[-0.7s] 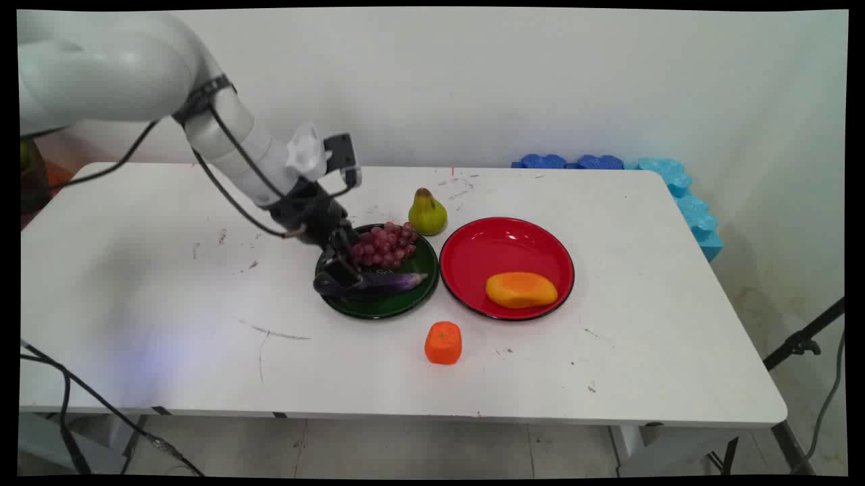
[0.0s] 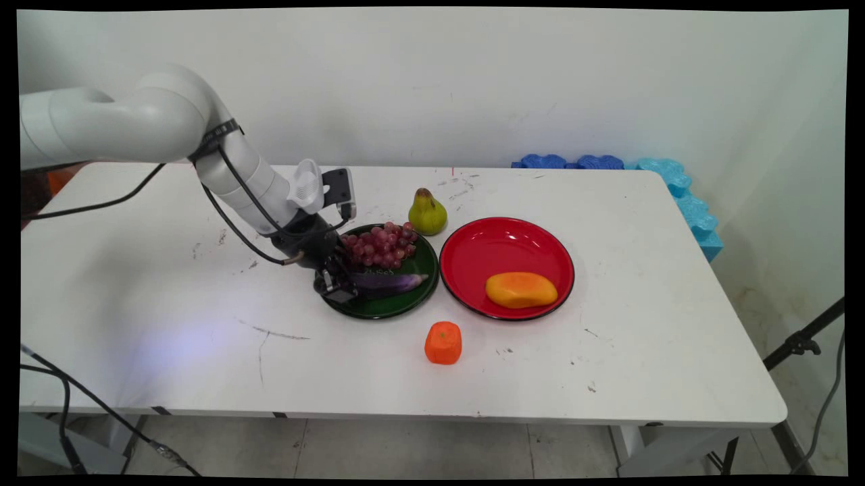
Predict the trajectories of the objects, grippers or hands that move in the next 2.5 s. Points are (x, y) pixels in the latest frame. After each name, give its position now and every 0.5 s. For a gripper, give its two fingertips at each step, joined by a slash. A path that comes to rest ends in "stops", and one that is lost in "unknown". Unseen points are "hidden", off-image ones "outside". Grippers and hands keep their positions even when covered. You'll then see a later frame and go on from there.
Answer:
purple eggplant: (370, 283) (374, 277) (391, 244) (436, 250) (454, 300) (443, 356)
black robot gripper: (345, 300)/(351, 271) (346, 289)/(350, 270) (359, 255)/(365, 235) (401, 263)/(406, 241) (420, 317)/(425, 294) (411, 374)/(416, 348)

